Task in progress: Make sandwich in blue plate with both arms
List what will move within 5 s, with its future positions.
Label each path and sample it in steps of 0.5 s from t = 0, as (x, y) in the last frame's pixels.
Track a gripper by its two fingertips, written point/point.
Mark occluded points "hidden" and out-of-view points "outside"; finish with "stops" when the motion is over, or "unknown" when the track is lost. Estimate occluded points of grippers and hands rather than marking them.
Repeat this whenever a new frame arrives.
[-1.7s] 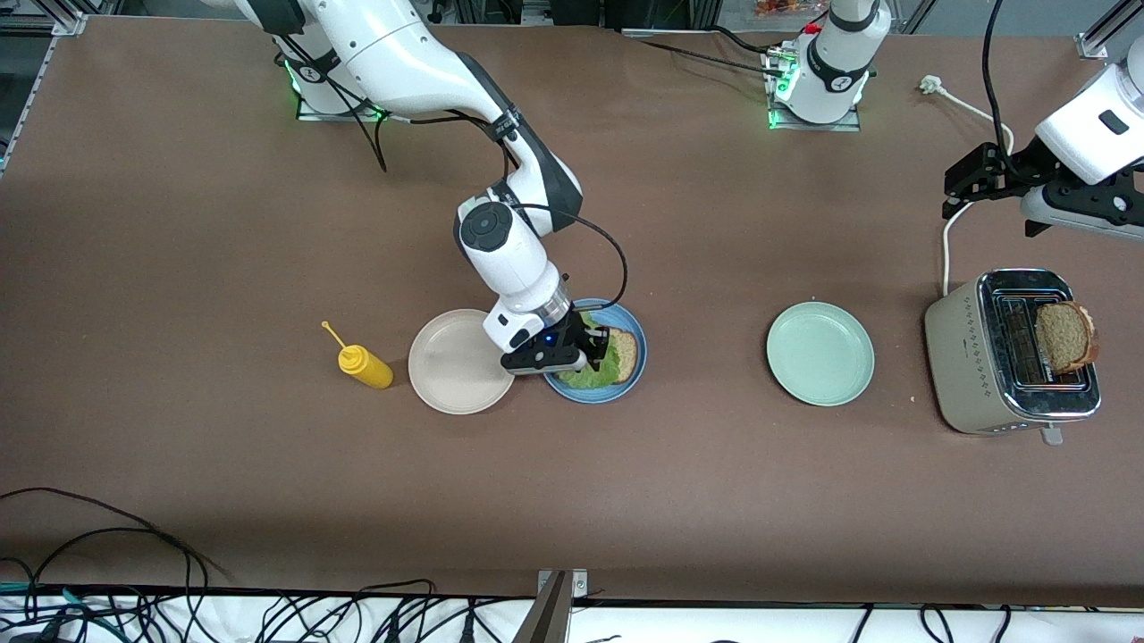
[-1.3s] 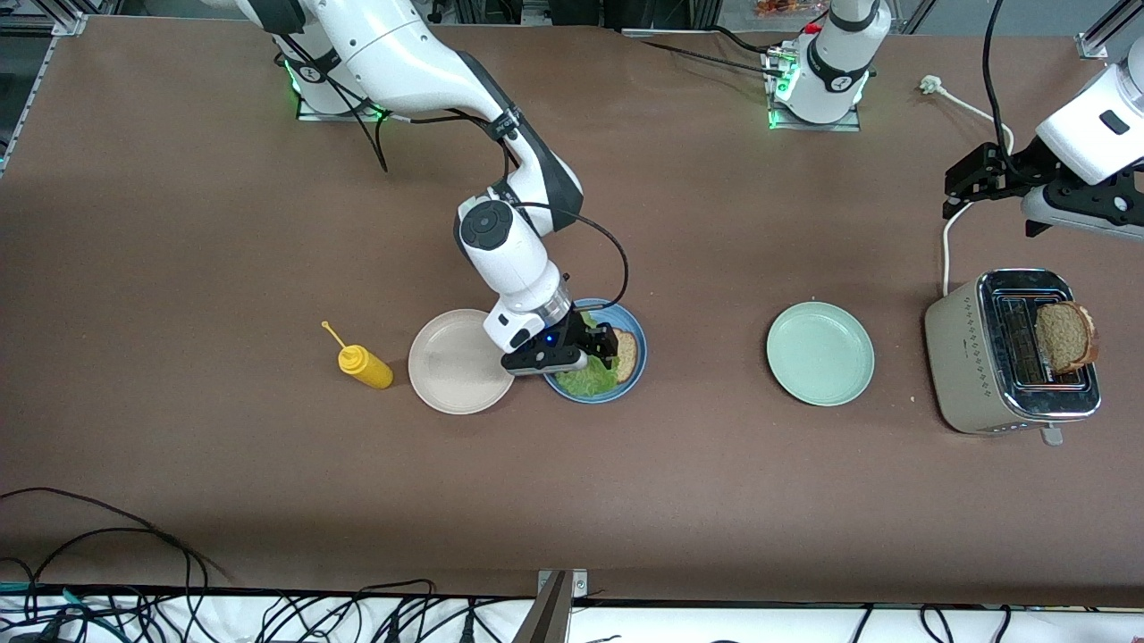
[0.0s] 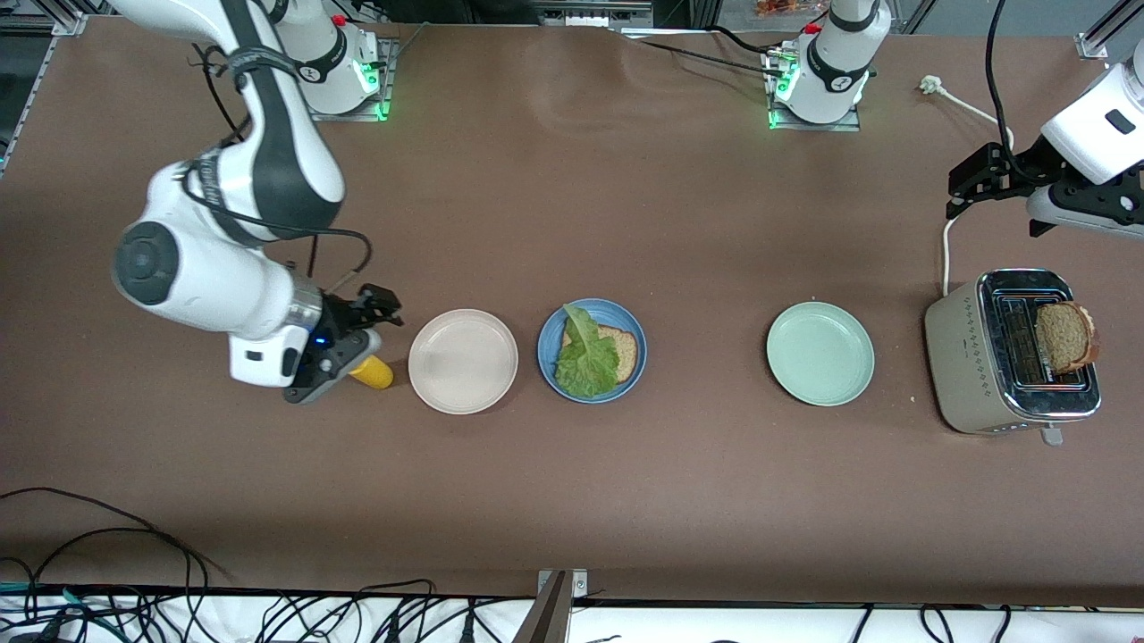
yellow mustard bottle: (365, 366) (365, 366) (365, 366) (365, 366) (365, 366) (365, 366) (365, 366) (365, 366) (367, 366) (370, 366) (389, 370)
robot's right gripper: (350, 359)/(396, 323) (262, 364)/(301, 317) (258, 367)/(282, 313) (258, 381)/(271, 328) (289, 391)/(296, 340) (316, 399)/(320, 350) (347, 403)/(352, 356) (378, 394)/(382, 348) (385, 384)/(387, 362) (384, 385)/(386, 364) (378, 378)/(381, 361)

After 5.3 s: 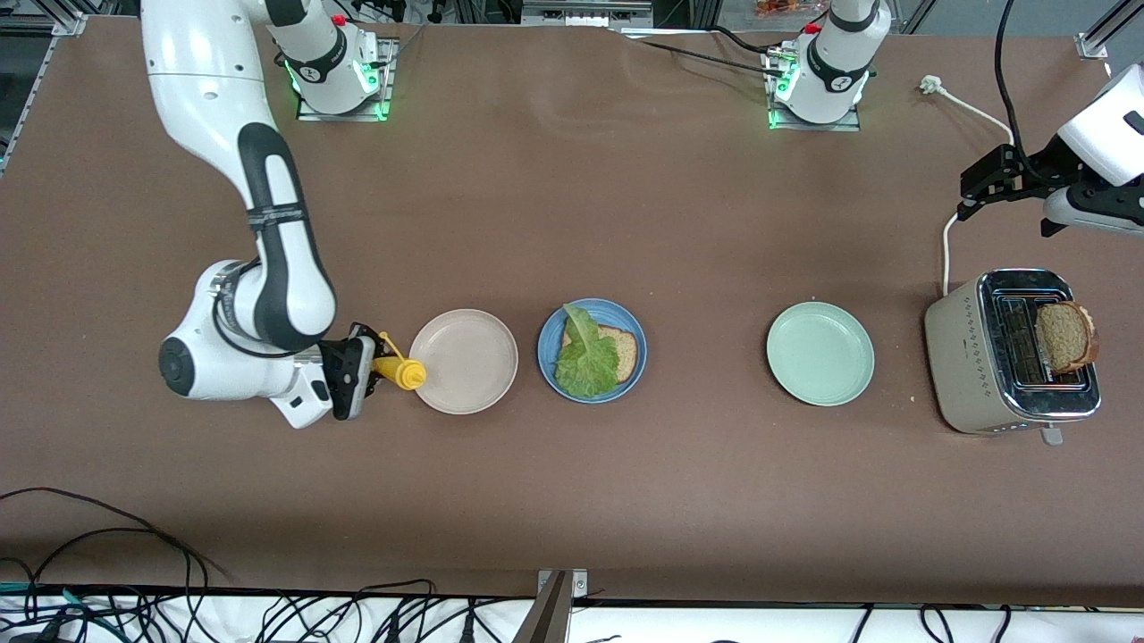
yellow mustard bottle: (399, 372) (437, 363) (490, 333) (490, 306) (504, 305) (501, 314) (487, 333) (471, 352) (470, 371) (446, 375) (412, 373)
robot's right gripper: (387, 373)/(391, 356) (403, 362)/(409, 346) (428, 332)/(436, 315) (449, 304)/(457, 289) (469, 306)/(475, 291) (459, 315)/(466, 301) (443, 337)/(448, 322) (432, 356)/(438, 342) (414, 365)/(423, 349) (405, 370)/(413, 352) (368, 378)/(372, 359)

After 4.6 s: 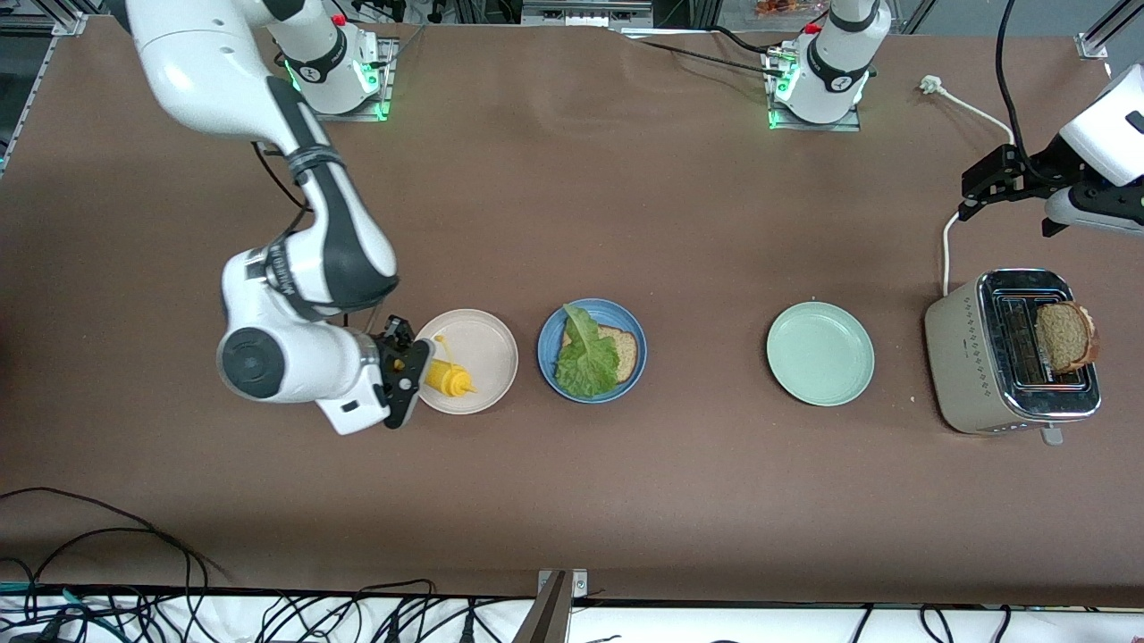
yellow mustard bottle: (443, 375) (408, 373) (373, 371) (352, 369) (362, 366) stops
robot's left gripper: (964, 213)/(1041, 228) (964, 213)/(1041, 228) (964, 213)/(1041, 228) (964, 213)/(1041, 228) (964, 213)/(1041, 228) (964, 213)/(1041, 228) (964, 213)/(1041, 228) (963, 211)/(1040, 226) (983, 223)/(1057, 233) (1023, 246)/(1092, 247) (1055, 293)/(1122, 289)
robot's right gripper: (404, 370)/(411, 353) (367, 378)/(371, 359) (366, 373)/(366, 355) (369, 374)/(366, 356) (381, 378)/(378, 361) (392, 383)/(388, 367) (389, 390)/(384, 367) (378, 403)/(370, 358) (357, 410)/(350, 365) (319, 412)/(311, 366) (256, 412)/(254, 360)

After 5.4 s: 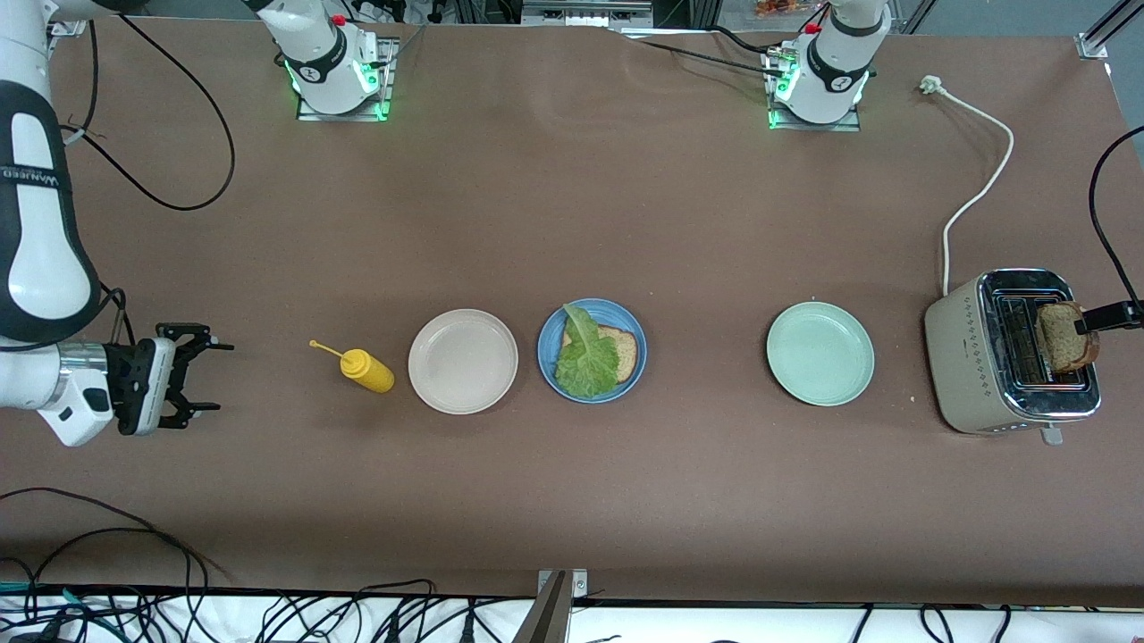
toasted bread slice: (1064, 338) (1064, 338) (1064, 338) (1062, 332) (1041, 309) (948, 290) (821, 273) (706, 276) (627, 300) (588, 328) (583, 340)
robot's left gripper: (1080, 327)/(1141, 322) (1075, 331)/(1132, 326) (1068, 331)/(1092, 329) (1073, 324)/(1081, 324) (1071, 297)/(1078, 299) (989, 260)/(995, 263) (854, 238)/(859, 242) (725, 265)/(729, 268) (649, 307)/(651, 308) (616, 331)/(618, 332) (610, 337)/(611, 338)
robot's right gripper: (216, 403)/(229, 349) (194, 378)/(229, 331) (197, 352)/(243, 317) (194, 326)/(250, 301) (147, 316)/(209, 297) (113, 271)/(180, 260) (86, 269)/(161, 260) (93, 270)/(168, 261) (92, 272)/(166, 263) (75, 269)/(151, 262) (65, 269)/(142, 263)

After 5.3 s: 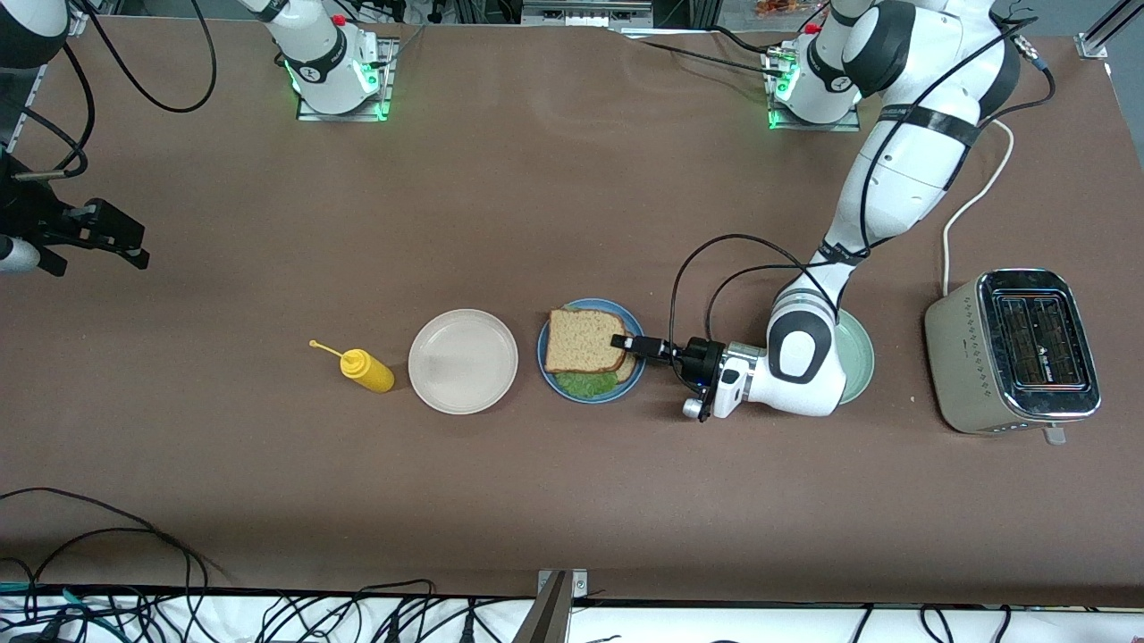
robot's left gripper: (612, 339)/(615, 341) (633, 336)/(645, 352) (665, 333)/(687, 353) (708, 322)/(740, 344) (790, 309)/(837, 337) (880, 256)/(945, 285) (897, 204)/(971, 226) (900, 196)/(973, 214) stops

